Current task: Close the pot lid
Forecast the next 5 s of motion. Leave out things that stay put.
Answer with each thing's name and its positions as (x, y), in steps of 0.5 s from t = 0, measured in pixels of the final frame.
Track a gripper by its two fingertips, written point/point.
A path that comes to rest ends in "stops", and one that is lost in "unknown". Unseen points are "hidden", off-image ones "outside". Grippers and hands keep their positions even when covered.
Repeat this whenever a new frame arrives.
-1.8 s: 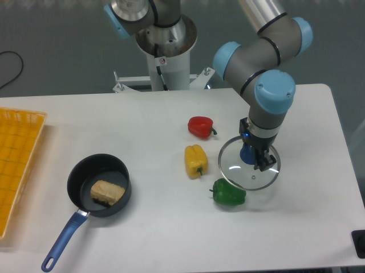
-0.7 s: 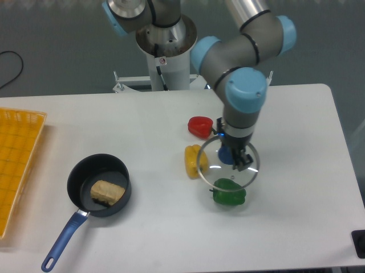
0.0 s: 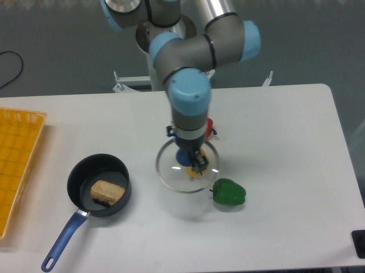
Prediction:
glass lid with blue knob: (188, 165) (162, 165) (137, 165) (117, 165) (107, 168) (102, 174) (99, 178) (97, 180) stops
gripper: (195, 166)/(185, 151) (164, 167)/(155, 152) (143, 167)/(134, 152) (121, 166)/(111, 151) (111, 169)/(102, 155) (108, 176)/(98, 162) (105, 180)/(96, 166) (101, 182)/(92, 168) stops

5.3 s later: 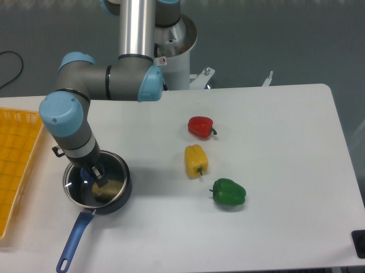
gripper: (100, 181)/(91, 167) (105, 181)/(96, 166) (106, 180)/(97, 166) (106, 181)/(97, 167) (109, 181)/(99, 167) (107, 180)/(98, 166) (106, 180)/(96, 166) (104, 180)/(95, 166) (105, 181)/(94, 165) (106, 184)/(91, 161) (123, 173)/(106, 150)

